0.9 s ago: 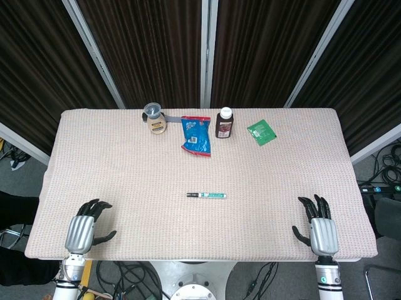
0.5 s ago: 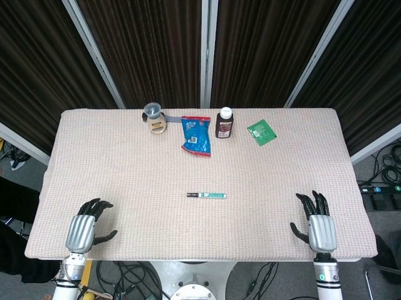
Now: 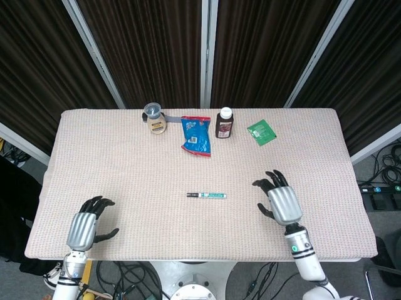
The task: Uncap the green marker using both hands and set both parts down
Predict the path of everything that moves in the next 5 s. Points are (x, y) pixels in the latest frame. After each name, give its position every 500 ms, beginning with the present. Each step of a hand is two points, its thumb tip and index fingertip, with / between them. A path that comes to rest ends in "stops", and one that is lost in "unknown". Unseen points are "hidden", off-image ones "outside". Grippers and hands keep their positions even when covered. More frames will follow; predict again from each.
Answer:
green marker body: (211, 196) (211, 196) (211, 196) (211, 196) (211, 196) (211, 197) (211, 196) (214, 194) (221, 180) (217, 174) (215, 174)
black marker cap: (192, 195) (192, 195) (192, 195) (192, 195) (193, 196) (193, 197) (194, 198) (196, 197) (202, 181) (198, 175) (195, 174)
left robot hand: (118, 229)/(115, 204) (118, 228)/(115, 202) (118, 227)/(114, 202) (118, 228)/(114, 203) (118, 228)/(114, 203) (117, 228)/(114, 203) (118, 229)/(114, 203) (119, 228)/(116, 203) (136, 213)/(135, 187) (166, 194)/(167, 174) (177, 181)/(179, 165)
right robot hand: (259, 204)/(253, 184) (227, 194)/(218, 180) (222, 196)/(214, 187) (220, 197)/(214, 189) (218, 198)/(213, 191) (217, 199)/(213, 192) (218, 198)/(214, 193) (222, 195)/(219, 190) (230, 183)/(227, 176) (226, 178)/(224, 171) (223, 177)/(220, 171)

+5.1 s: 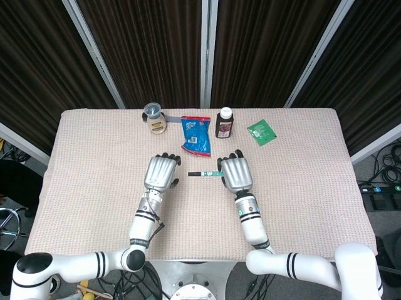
green marker body: (214, 174) (208, 173) (205, 174) (203, 175) (202, 176) (204, 176) (209, 175) (221, 178) (224, 185) (225, 194) (225, 194)
black marker cap: (195, 174) (189, 174) (185, 175) (183, 175) (183, 177) (181, 178) (173, 178) (160, 181) (154, 186) stops
left robot hand: (178, 179)/(180, 164) (180, 181)/(181, 168) (180, 179)/(181, 169) (181, 180)/(181, 171) (180, 179)/(180, 173) (178, 179)/(178, 174) (169, 179)/(168, 175) (157, 182)/(155, 178) (151, 191)/(150, 178) (146, 187)/(145, 169) (115, 219)/(111, 197)
right robot hand: (223, 177)/(220, 171) (217, 176)/(214, 170) (214, 177)/(211, 171) (212, 178)/(208, 171) (211, 179)/(208, 172) (212, 179)/(209, 172) (219, 178)/(216, 172) (231, 181)/(228, 175) (234, 186)/(230, 180) (241, 187)/(236, 174) (291, 217)/(294, 192)

